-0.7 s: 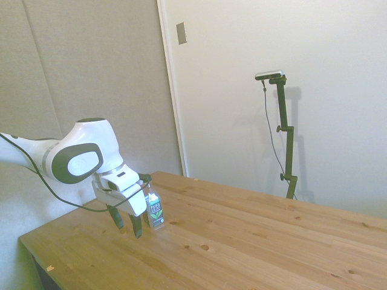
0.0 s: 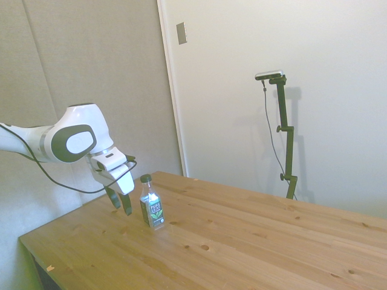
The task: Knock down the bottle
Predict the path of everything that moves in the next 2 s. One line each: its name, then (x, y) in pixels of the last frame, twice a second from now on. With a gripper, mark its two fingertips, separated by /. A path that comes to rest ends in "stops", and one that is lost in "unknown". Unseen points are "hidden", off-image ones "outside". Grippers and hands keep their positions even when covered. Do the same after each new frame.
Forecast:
clear Pure Leaf bottle: (152, 204) (152, 204) (152, 204) (156, 201) (160, 198)
gripper: (132, 216)/(119, 208) (135, 199)/(130, 195) (137, 191)/(136, 191) (151, 186)/(151, 186) (168, 179)/(168, 179)

